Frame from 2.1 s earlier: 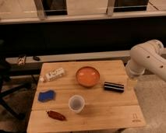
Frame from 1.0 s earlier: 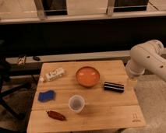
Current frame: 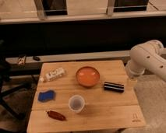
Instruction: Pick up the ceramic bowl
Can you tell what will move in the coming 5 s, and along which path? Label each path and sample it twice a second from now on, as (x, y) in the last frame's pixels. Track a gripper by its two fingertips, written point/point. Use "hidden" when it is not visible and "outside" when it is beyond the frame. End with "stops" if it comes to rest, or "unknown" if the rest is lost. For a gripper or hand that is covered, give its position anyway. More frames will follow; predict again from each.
robot's right gripper: (128, 96)/(124, 77) (128, 96)/(124, 77) (128, 96)/(124, 77) (128, 96)/(124, 77) (128, 96)/(124, 77) (128, 96)/(124, 77) (128, 96)/(124, 77) (128, 96)/(124, 77) (128, 96)/(124, 77) (126, 94)/(121, 76) (121, 91)/(115, 73)

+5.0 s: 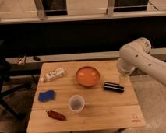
robot's right gripper: (121, 91)/(115, 73) (116, 90)/(109, 72) (113, 89)/(105, 72) (109, 90)/(102, 73) (107, 90)/(100, 74) (104, 90)/(97, 74) (101, 91)/(95, 75) (100, 90)/(94, 75) (99, 90)/(93, 75) (98, 91)/(92, 76) (98, 92)/(92, 78)

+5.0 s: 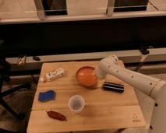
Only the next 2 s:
orange ceramic bowl: (88, 77) (87, 76) (91, 71) (93, 69) (94, 67)
robot's right gripper: (98, 92)/(92, 78) (97, 90)/(93, 81) (95, 86)/(94, 84) (95, 84)/(95, 82) (97, 82)/(96, 80)

